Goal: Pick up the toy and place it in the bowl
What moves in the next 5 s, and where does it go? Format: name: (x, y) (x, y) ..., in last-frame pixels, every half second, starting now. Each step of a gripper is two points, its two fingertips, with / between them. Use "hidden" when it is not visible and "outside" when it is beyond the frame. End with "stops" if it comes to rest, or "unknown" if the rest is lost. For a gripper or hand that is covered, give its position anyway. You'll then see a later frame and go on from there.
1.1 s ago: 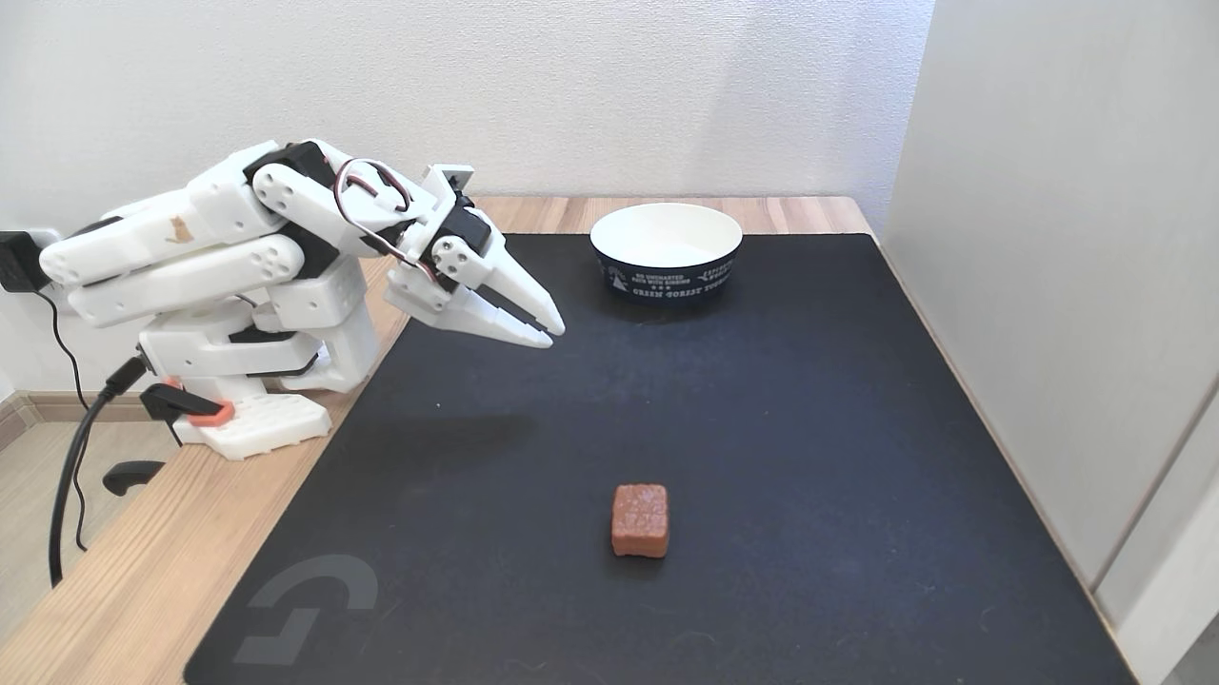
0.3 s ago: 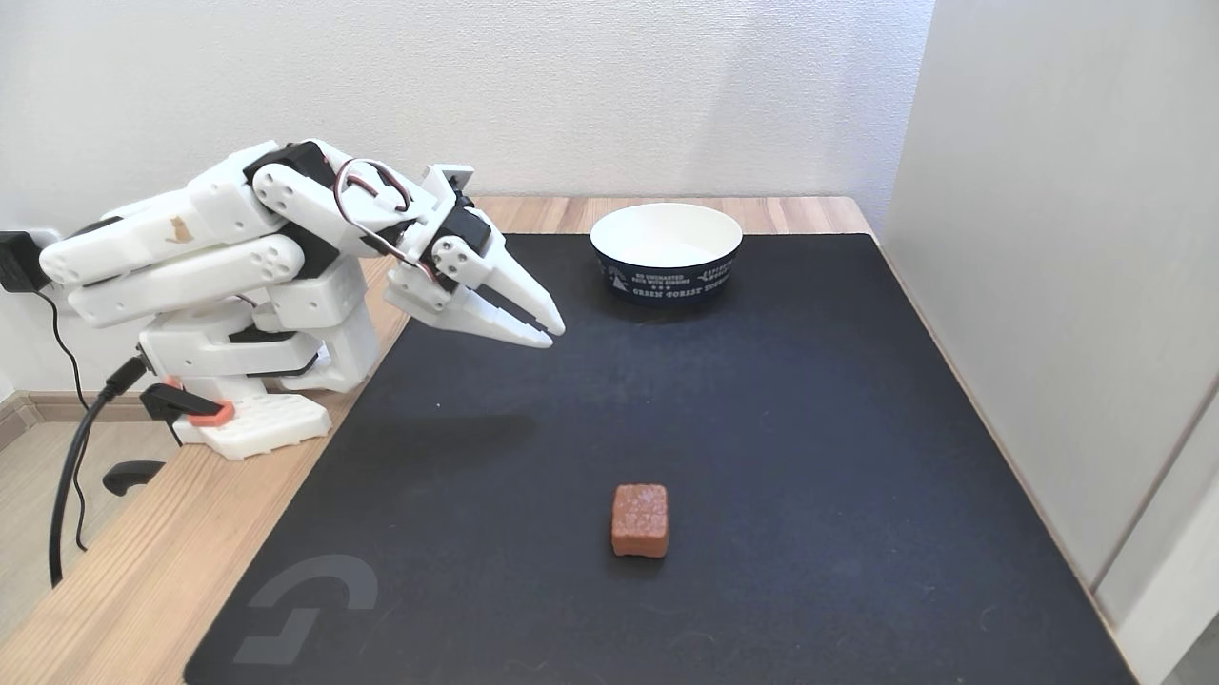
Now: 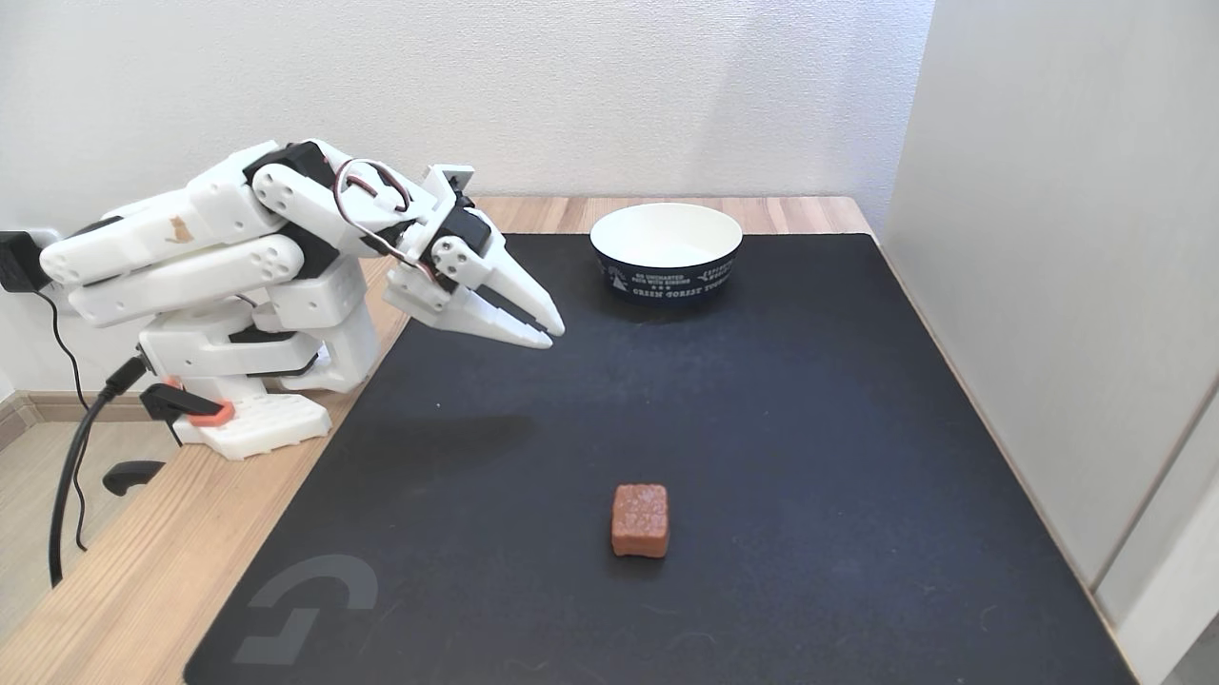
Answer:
brown toy cube: (640, 519) (640, 519) (640, 519) (640, 519) (640, 519) (640, 519) (640, 519) (641, 520) (658, 472) (721, 228) (704, 193)
gripper: (553, 342)/(553, 341) (556, 339)/(556, 338) (559, 340)/(599, 290) (507, 303)/(551, 258) (548, 314)/(626, 285) (556, 446)/(646, 446) (582, 517)/(666, 525) (585, 532)/(667, 541) (596, 532)/(608, 533) (711, 269)/(722, 263) (660, 195)/(666, 189)

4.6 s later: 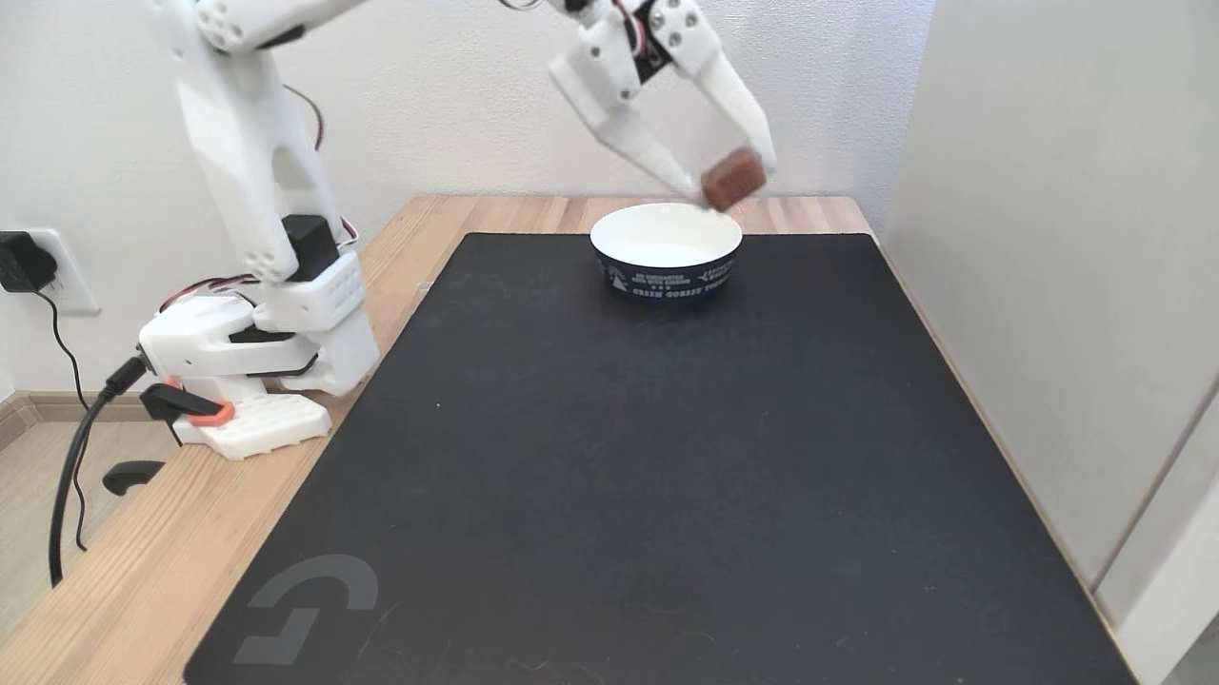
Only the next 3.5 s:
brown toy cube: (733, 179) (696, 197) (668, 215) (677, 235) (686, 255) (691, 266) stops
gripper: (716, 204)/(726, 196) (659, 199)/(664, 193) (658, 230)/(663, 225) (654, 230)/(680, 202) (675, 184)/(675, 183) (611, 280)/(612, 279) (552, 348)/(552, 348) (551, 348)/(552, 347)

